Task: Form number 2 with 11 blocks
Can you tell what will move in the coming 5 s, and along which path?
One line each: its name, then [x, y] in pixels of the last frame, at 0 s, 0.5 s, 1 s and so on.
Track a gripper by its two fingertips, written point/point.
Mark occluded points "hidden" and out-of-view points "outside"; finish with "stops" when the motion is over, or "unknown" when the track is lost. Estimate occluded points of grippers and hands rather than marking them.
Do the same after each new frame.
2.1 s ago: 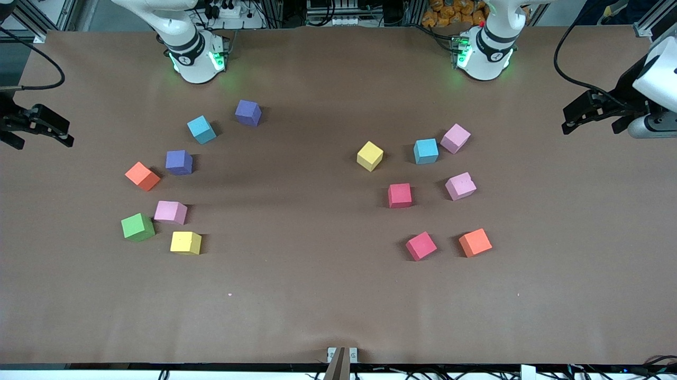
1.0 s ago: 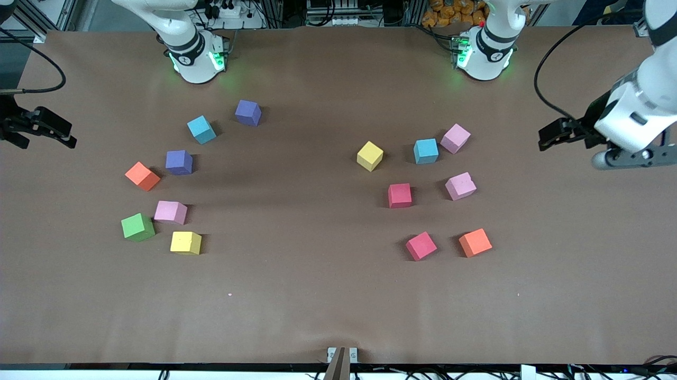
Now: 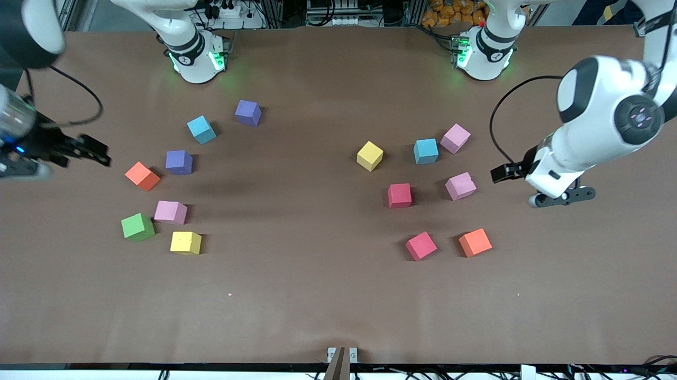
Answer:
pink block: [460, 186] [460, 186] [460, 186] [460, 186] [460, 186] [461, 187] [434, 174] [389, 152] [344, 130] [322, 119] [319, 118]
yellow block: [186, 243] [186, 243] [186, 243] [186, 243] [186, 243] [186, 243] [186, 243] [181, 242] [175, 241] [170, 235] [165, 224]
robot's left gripper: [496, 181]/[529, 175] [466, 197]/[495, 187] [455, 194]/[483, 185] [449, 192]/[474, 182] [447, 191]/[471, 181] [452, 191]/[469, 185] [425, 177]/[443, 171] [365, 152]/[384, 148] [319, 128]/[337, 125] [308, 118]/[325, 117] [310, 116]/[326, 115]
robot's right gripper: [69, 164]/[108, 163] [118, 211]/[152, 210] [150, 239]/[180, 237] [163, 249]/[191, 247] [167, 249]/[195, 248] [171, 247]/[199, 246] [176, 247]/[199, 246] [181, 248]/[199, 248] [171, 246]/[190, 245] [154, 232]/[174, 230] [156, 223]/[175, 219]

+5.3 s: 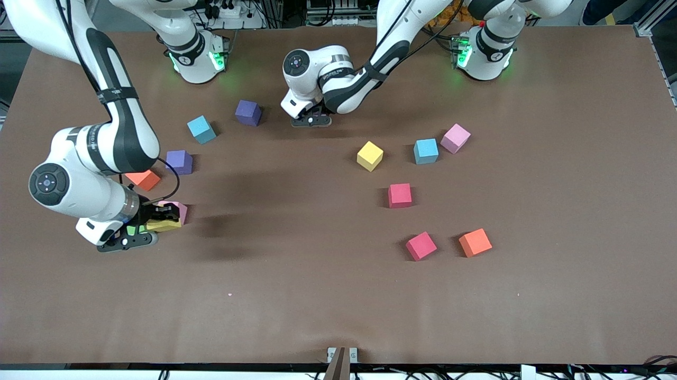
yellow block: [163, 218] [166, 218] [168, 217] [190, 213] [211, 208] [253, 180] [281, 152] [290, 133] [293, 123] [296, 119] [297, 118]
robot's left gripper: [310, 117]/[326, 116] [305, 119]/[327, 118] [300, 125]/[326, 123] [334, 163]/[360, 150] [376, 194]/[401, 181] [382, 199]/[409, 191] [390, 202]/[417, 196] [386, 200]/[412, 195] [389, 200]/[407, 196] [393, 204]/[410, 197] [403, 204]/[416, 191]
robot's right gripper: [157, 222]/[176, 219] [159, 222]/[179, 218] [160, 223]/[179, 216] [171, 223]/[188, 211] [201, 218]/[214, 201] [253, 195]/[261, 177] [281, 163]/[284, 146] [291, 141]/[292, 125] [294, 130]/[295, 115] stops

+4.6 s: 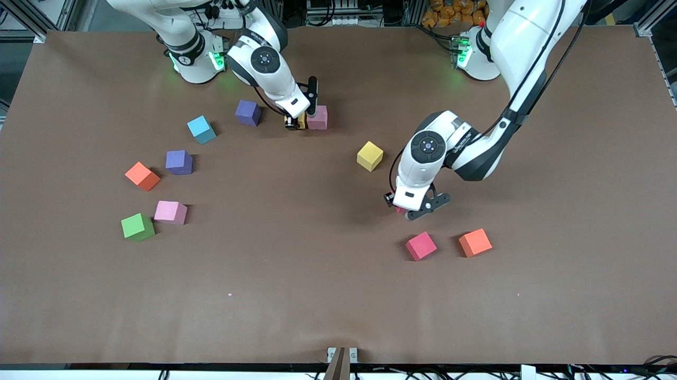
red block: [404, 201] [405, 198] [406, 196] [405, 194] [400, 185] [385, 169] [388, 167] [369, 146] [343, 119] stops
robot's left gripper: [395, 204]/[411, 196] [404, 204]/[415, 190] [401, 202]/[411, 187] [400, 201]/[409, 186] [396, 192]/[404, 175] [381, 178]/[383, 160] [387, 177]/[385, 159] [369, 153]/[366, 136] [344, 126]/[343, 110] stops
robot's right gripper: [296, 127]/[297, 111] [299, 127]/[299, 112] [299, 127]/[299, 111] [297, 128]/[298, 109] [294, 129]/[295, 106] [292, 121]/[294, 97] [277, 127]/[284, 100] [212, 170]/[230, 144] [176, 213]/[195, 187] [158, 227]/[171, 200] [156, 232]/[165, 205]

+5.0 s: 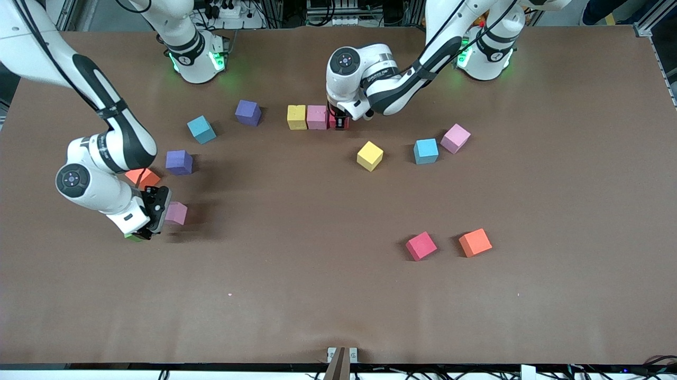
pink block: [170, 212] [170, 212] [170, 212] [170, 213] [170, 214] [169, 215] [170, 216] [184, 217] stops
robot's left gripper: [339, 126]/[339, 110] [339, 126]/[339, 110] [338, 126]/[338, 110] [339, 128]/[339, 113] [337, 128]/[337, 112] [336, 127]/[336, 112] [335, 132]/[336, 108] [335, 131]/[335, 107] [339, 132]/[339, 108] [354, 150]/[358, 125] [364, 162]/[374, 137]
robot's right gripper: [156, 232]/[165, 205] [157, 232]/[164, 205] [158, 232]/[165, 204] [164, 230]/[171, 203] [167, 230]/[174, 203] [167, 228]/[173, 205] [168, 225]/[171, 214] [190, 222]/[196, 210] [167, 229]/[177, 203] [176, 231]/[183, 204] [180, 230]/[188, 204]

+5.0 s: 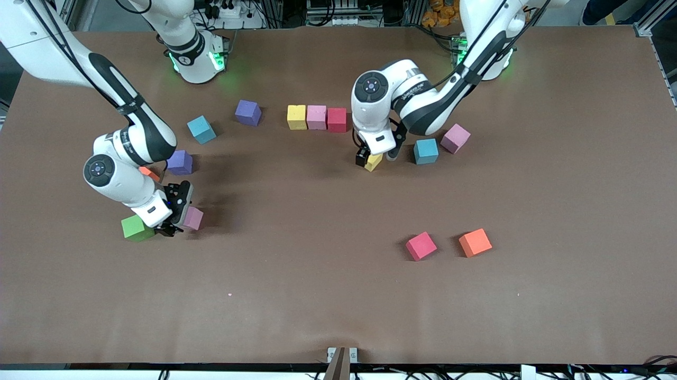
pink block: [187, 217] [187, 217] [184, 219] [186, 219] [227, 208] [270, 188] [294, 168] [312, 149] [324, 141] [332, 143] [336, 141]
yellow block: [369, 156] [369, 156] [369, 156] [369, 156] [370, 157] [370, 157] [373, 160] [376, 163] [383, 171] [391, 182] [396, 187]
robot's left gripper: [364, 162]/[374, 137] [362, 162]/[377, 141] [357, 156]/[373, 136] [358, 157]/[374, 137] [363, 164]/[379, 144] [363, 165]/[379, 145] [363, 165]/[379, 145] [371, 168]/[381, 155] [384, 184]/[395, 171] [393, 196]/[405, 184] [392, 196]/[406, 186]
robot's right gripper: [180, 230]/[187, 204] [182, 228]/[188, 208] [182, 228]/[187, 212] [175, 227]/[181, 211] [217, 215]/[226, 200] [264, 189]/[278, 179] [292, 164]/[307, 157] [307, 144]/[323, 140] [315, 138]/[331, 137] [325, 143]/[341, 142] [328, 141]/[343, 140]

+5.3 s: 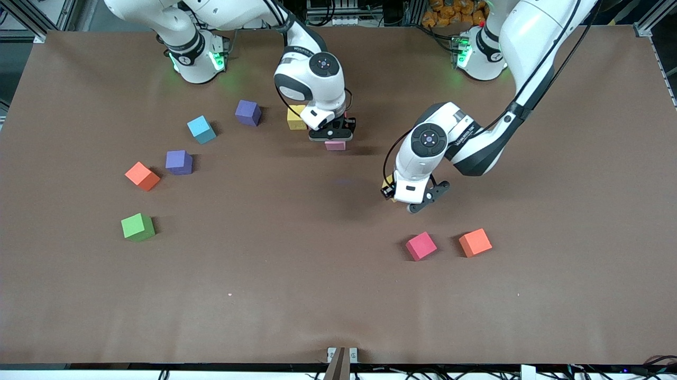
yellow block: [395, 187] [394, 187] [391, 187] [389, 188] [378, 185] hidden hidden hidden hidden hidden hidden
robot's left gripper: [391, 195]/[405, 185] [390, 195]/[405, 186] [387, 196]/[402, 187] [385, 197]/[401, 188] [371, 192]/[387, 186] [354, 183]/[370, 180] [337, 174]/[353, 173] [329, 164]/[345, 163] [328, 158]/[343, 158] stops
robot's right gripper: [328, 138]/[343, 138] [329, 135]/[344, 135] [328, 136]/[343, 136] [322, 137]/[348, 138] [318, 136]/[346, 137] [291, 148]/[321, 147] [228, 180]/[260, 174] [177, 201]/[208, 191] [137, 226]/[167, 212] [123, 235]/[152, 223] [121, 234]/[149, 222]

